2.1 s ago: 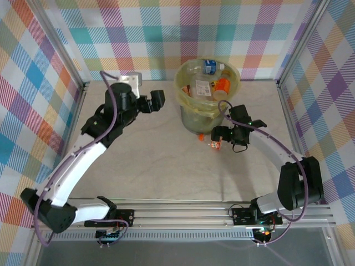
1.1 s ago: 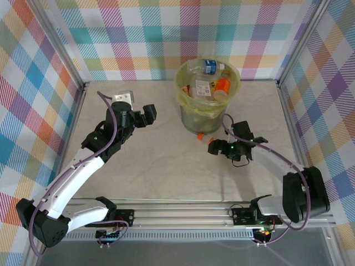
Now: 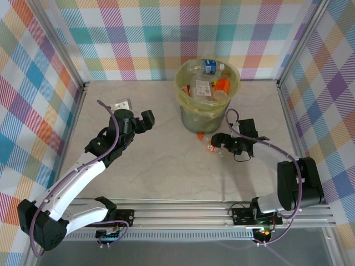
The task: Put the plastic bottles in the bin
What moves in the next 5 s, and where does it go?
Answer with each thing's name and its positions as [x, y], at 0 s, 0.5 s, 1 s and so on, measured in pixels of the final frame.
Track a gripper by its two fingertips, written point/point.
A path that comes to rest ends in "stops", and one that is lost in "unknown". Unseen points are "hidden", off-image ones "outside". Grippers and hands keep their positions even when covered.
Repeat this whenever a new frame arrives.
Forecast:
clear plastic bottle with orange cap and label: [211, 146] [210, 147] [209, 147] [209, 148] [214, 148] [227, 144] [233, 114] [226, 93] [214, 85] [205, 79] [206, 80]
robot's left gripper: [127, 118]/[148, 113] [128, 120]/[148, 114] [129, 120]/[149, 115] [128, 120]/[148, 114] [128, 120]/[148, 115] [127, 121]/[147, 115] [127, 121]/[147, 116] [130, 122]/[150, 116] [133, 122]/[153, 116] stops
robot's right gripper: [212, 142]/[225, 147] [210, 147]/[222, 152] [210, 146]/[224, 151] [206, 147]/[218, 150] [206, 149]/[215, 152] [221, 147]/[230, 151] [230, 115]/[240, 119] [216, 82]/[225, 87] [207, 73]/[216, 79] [202, 75]/[214, 82] [206, 72]/[219, 80]

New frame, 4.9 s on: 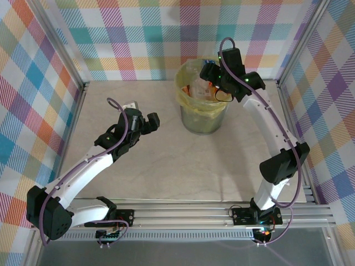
robot's left gripper: [134, 122]/[153, 117] [132, 122]/[151, 116] [111, 127]/[132, 119] [97, 143]/[118, 135] [92, 146]/[112, 138] [100, 142]/[120, 138] [108, 135]/[128, 134] [115, 134]/[134, 134] [113, 130]/[132, 129] stops
robot's right gripper: [205, 73]/[219, 80] [204, 74]/[219, 80] [222, 102]/[244, 107] [236, 140]/[257, 144] [238, 137]/[259, 139] [239, 132]/[259, 134] [235, 129]/[255, 130] [233, 129]/[253, 130] [232, 129]/[251, 128] [232, 130]/[250, 128] [238, 128]/[256, 129]

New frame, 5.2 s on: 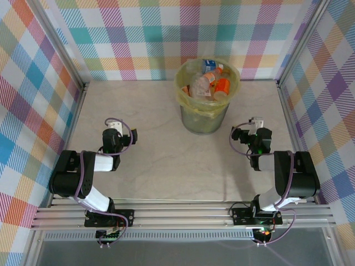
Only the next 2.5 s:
robot's right gripper: [236, 126]/[254, 126] [232, 127]/[250, 125] [229, 129]/[246, 125] [230, 128]/[247, 126] stops

